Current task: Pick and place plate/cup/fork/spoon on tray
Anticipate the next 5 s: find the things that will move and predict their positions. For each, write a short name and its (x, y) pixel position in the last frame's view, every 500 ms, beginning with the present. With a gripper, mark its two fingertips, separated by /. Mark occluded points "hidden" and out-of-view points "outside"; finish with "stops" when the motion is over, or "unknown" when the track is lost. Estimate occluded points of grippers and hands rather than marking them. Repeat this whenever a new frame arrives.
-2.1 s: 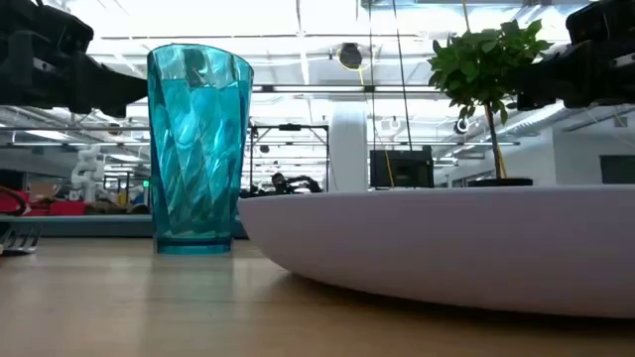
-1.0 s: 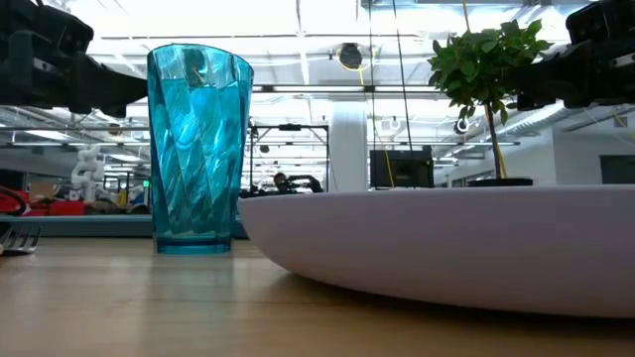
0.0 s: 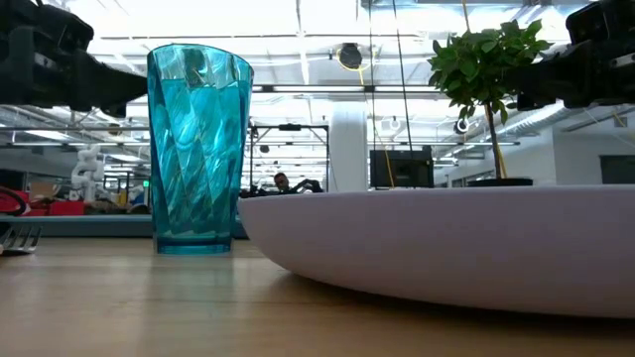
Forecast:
teal plastic cup: (197, 148) (197, 148) (197, 148) (197, 148) (197, 148) (197, 148) (197, 148) (197, 148) (208, 126) (223, 95) (231, 74)
robot's left gripper: (155, 83)/(152, 81) outside outside outside outside outside outside (173, 63)/(130, 49) (177, 91)/(145, 88) (176, 74)/(171, 74) (197, 30)/(196, 30)
robot's right gripper: (508, 77)/(508, 77) (508, 77)/(508, 77) (508, 36)/(508, 36) (498, 67)/(498, 67) (480, 40)/(480, 40) (443, 20)/(443, 20) (437, 14)/(437, 14) (440, 12)/(440, 12) (440, 11)/(440, 11) (440, 12)/(440, 12) (446, 34)/(446, 34)

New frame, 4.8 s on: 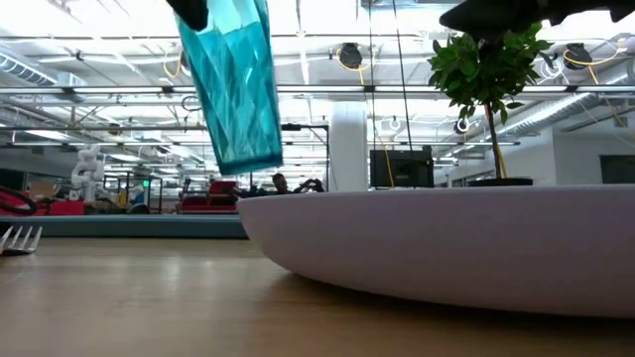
teal plastic cup: (231, 77) (230, 70) (211, 59) (188, 69) (170, 112) (152, 154) (148, 178) (150, 180) stops
robot's left gripper: (199, 30)/(196, 29) (215, 34)/(214, 34) (194, 22)/(194, 22) (182, 33)/(182, 33) (163, 92)/(162, 92) (155, 134)/(155, 134) (152, 155)/(152, 155) (153, 155)/(153, 155) (151, 155)/(151, 156) (152, 160)/(152, 161) (152, 163)/(152, 164)
robot's right gripper: (441, 20)/(441, 20) (447, 47)/(447, 47) (447, 47)/(447, 47) (437, 12)/(437, 12) (438, 13)/(438, 13) stops

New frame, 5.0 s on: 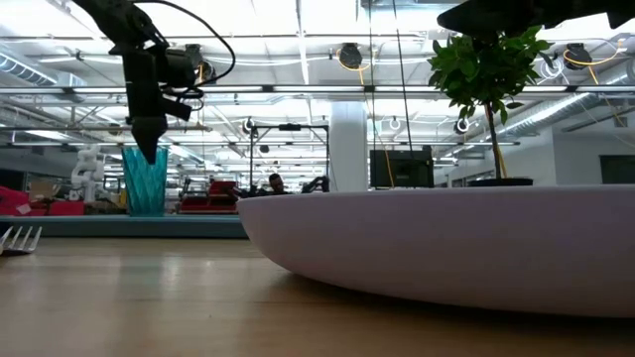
pale lavender plate: (476, 248) (476, 248) (476, 248) (476, 248) (476, 248) (476, 248) (475, 247) (479, 243) (495, 211) (440, 111) (381, 31)
robot's left gripper: (152, 163)/(152, 164) (153, 150)/(158, 157) (167, 103)/(174, 106) (192, 58)/(197, 46) (232, 47)/(232, 31) (267, 49)/(266, 28) (281, 26)/(279, 1) (278, 17)/outside (278, 17)/outside (239, 34)/(225, 13) (138, 73)/(114, 51)
robot's right gripper: (439, 18)/(439, 18) (439, 18)/(439, 18) (437, 21)/(437, 21) (487, 81)/(487, 81) outside outside outside outside outside outside (474, 4)/(474, 4)

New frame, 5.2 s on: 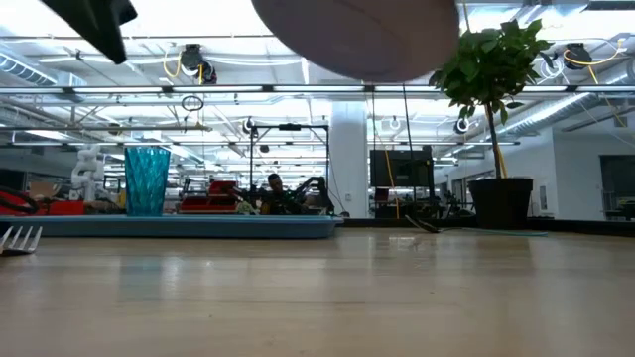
pale lavender plate: (355, 10) (306, 2) (224, 33) (215, 90) (207, 147) (194, 192) (190, 203) (190, 208) (188, 214) stops
robot's left gripper: (120, 63)/(89, 38) (74, 92)/(35, 66) (51, 104)/(6, 76) (26, 75)/outside (38, 74)/outside (60, 70)/(3, 33) (66, 68)/(11, 34) (79, 66)/(32, 35) (99, 38)/outside (98, 66)/(28, 35) (66, 142)/outside
robot's right gripper: outside outside (260, 17)/(260, 17) (235, 116)/(235, 116) (220, 176)/(220, 176) (205, 195)/(205, 194) (201, 203)/(200, 202) (199, 201)/(199, 198) (225, 134)/(225, 135) (334, 60)/(332, 65) (376, 59)/(374, 68)

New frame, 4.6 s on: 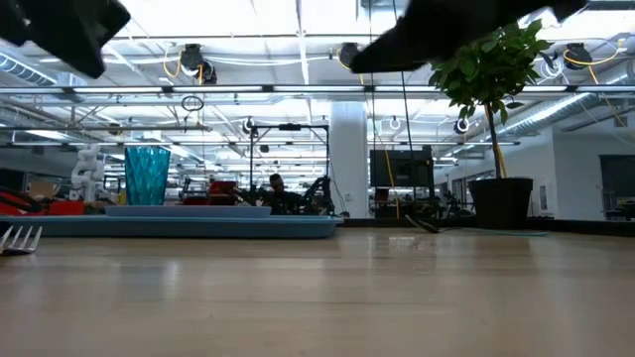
fork with orange handle: (14, 244) (14, 244) (14, 244) (22, 248) (143, 226) (222, 201) (248, 193) (250, 192) (255, 187) (267, 170) (280, 153)
robot's left gripper: (92, 74)/(11, 41) (48, 172)/outside (43, 237)/outside (21, 273)/outside (143, 231)/(133, 234) (209, 214)/(205, 216) (231, 206)/(228, 208) (244, 199)/(241, 201) (245, 198)/(242, 200) (262, 157)/(253, 162) (232, 72)/(226, 73)
robot's right gripper: (356, 64)/(354, 69) (377, 50)/(374, 60) (380, 34)/(376, 46) (380, 34)/(376, 46) (361, 43)/(361, 54) (289, 103)/(296, 108) (284, 150)/(293, 155) (300, 181)/(310, 180) (304, 182)/(307, 182) (304, 175)/(307, 175) (306, 146)/(311, 147)

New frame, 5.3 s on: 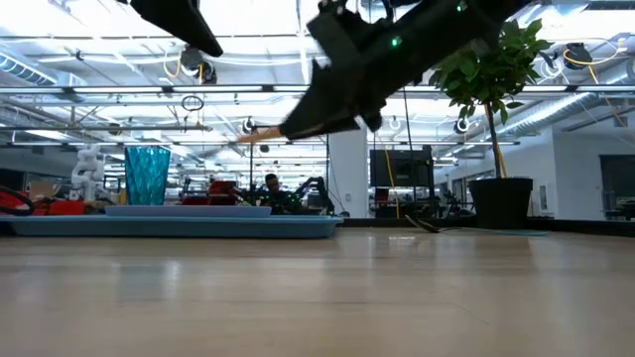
fork with orange handle: (272, 134) (286, 130) (307, 150) (314, 139) (288, 133) (298, 181) (302, 203) (306, 216) (305, 222) hidden hidden
robot's left gripper: (221, 55)/(217, 55) (218, 57)/(216, 56) (189, 66)/(190, 71) (187, 62)/(187, 65) (187, 62)/(187, 65) (185, 63)/(184, 65) (184, 60)/(183, 62) (184, 61)/(183, 62) (184, 61)/(183, 63) (193, 54)/(191, 56) (200, 53)/(197, 56)
robot's right gripper: (284, 134)/(289, 138) (301, 131)/(308, 133) (314, 149)/(321, 151) (325, 139)/(333, 141) (286, 134)/(295, 136) (294, 183)/(302, 185) (300, 208)/(309, 209) (299, 215)/(312, 217) (286, 195)/(302, 198) (293, 184)/(298, 184) (316, 213)/(316, 213)

